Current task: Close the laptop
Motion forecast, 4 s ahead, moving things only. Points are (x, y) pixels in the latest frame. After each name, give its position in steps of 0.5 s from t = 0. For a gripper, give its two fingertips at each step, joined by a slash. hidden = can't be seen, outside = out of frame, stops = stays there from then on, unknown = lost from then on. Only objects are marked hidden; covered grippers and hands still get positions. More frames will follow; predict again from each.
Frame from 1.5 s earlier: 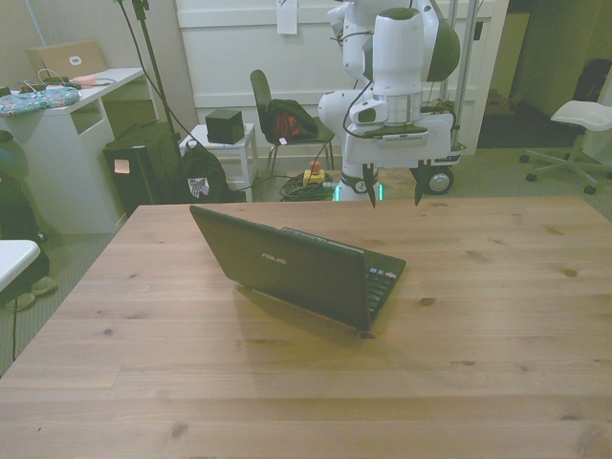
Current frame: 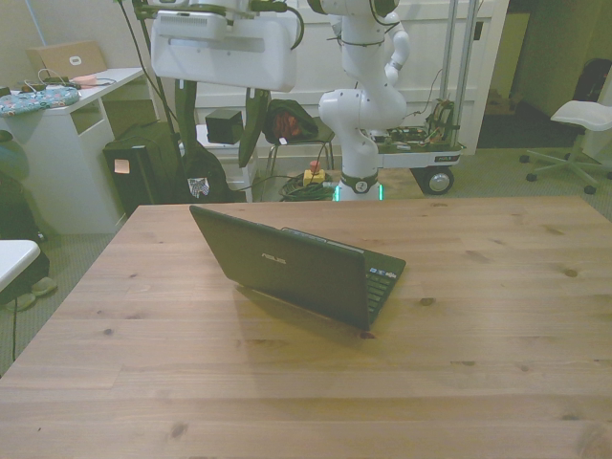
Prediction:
black ASUS laptop: (302, 268) (302, 268) (302, 268) (302, 268) (302, 268) (306, 265) (314, 260) (320, 263) (320, 273)
robot gripper: (189, 159)/(242, 166) (205, 211)/(256, 220) (214, 251)/(261, 259) (207, 244)/(238, 251) (220, 248)/(232, 251) (255, 245)/(257, 246) (315, 232)/(318, 233) (351, 231)/(354, 232) (351, 243)/(354, 244)

